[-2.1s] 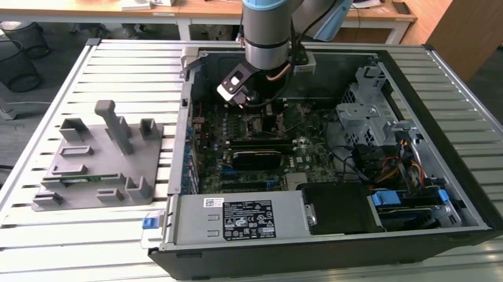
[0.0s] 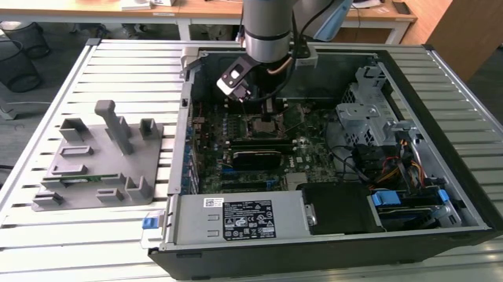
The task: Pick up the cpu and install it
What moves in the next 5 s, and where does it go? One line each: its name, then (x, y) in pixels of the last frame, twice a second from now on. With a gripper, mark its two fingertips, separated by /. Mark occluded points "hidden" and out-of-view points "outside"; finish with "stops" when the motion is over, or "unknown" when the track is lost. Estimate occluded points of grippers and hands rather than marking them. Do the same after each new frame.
gripper: (265, 124)/(265, 123) (266, 123)/(266, 123) (266, 122)/(266, 122) (266, 121)/(266, 121) (266, 120)/(266, 120) (266, 118)/(266, 118) (267, 117)/(266, 117) (268, 115)/(268, 115) stops

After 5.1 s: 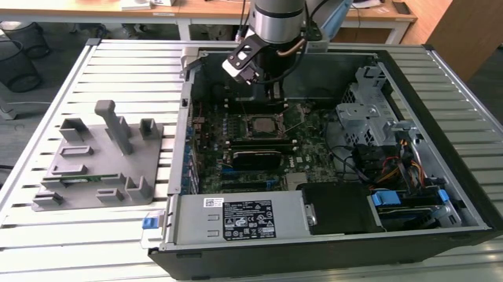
gripper: (270, 113)/(270, 113) (270, 111)/(270, 111) (271, 111)/(271, 111) (273, 111)/(273, 111) (276, 111)/(276, 111) (279, 111)/(279, 111) (280, 111)/(280, 111) (281, 111)/(281, 111) (283, 111)/(283, 111) stops

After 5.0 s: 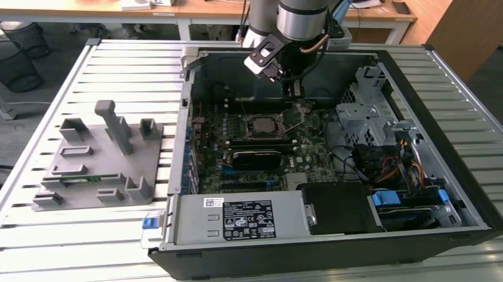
gripper: (286, 111)/(286, 111) (288, 111)/(288, 111) (290, 111)/(290, 111) (293, 111)/(293, 110) (294, 111)/(294, 110) (296, 111)/(296, 110) (297, 111)/(297, 110) (299, 111)/(299, 110) stops

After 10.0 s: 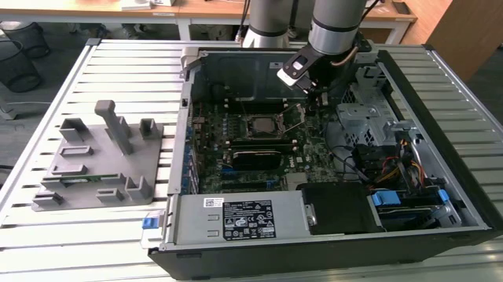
metal CPU socket retention plate: (292, 118) (292, 118) (291, 118) (288, 118) (286, 117) (284, 117) (283, 116) (280, 115) (276, 115) (268, 119) (260, 125)
gripper: (309, 118)/(309, 118) (309, 118)/(309, 118) (306, 118)/(306, 118) (301, 118)/(301, 118) (297, 118)/(297, 118) (297, 116)/(297, 116) (294, 115)/(294, 115) (288, 115)/(288, 115) (283, 116)/(283, 115) stops

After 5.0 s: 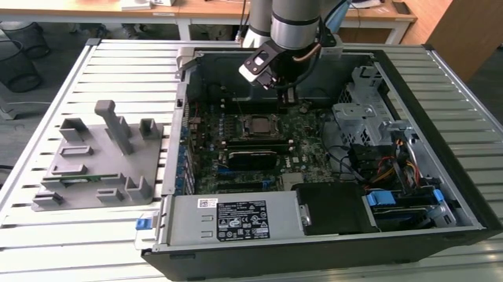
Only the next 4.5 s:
gripper: (281, 116)/(281, 116) (278, 117)/(278, 116) (271, 118)/(271, 117) (269, 118)/(268, 118) (264, 120)/(264, 120) (257, 122)/(257, 122) (253, 124)/(253, 124) (251, 127)/(251, 127) stops

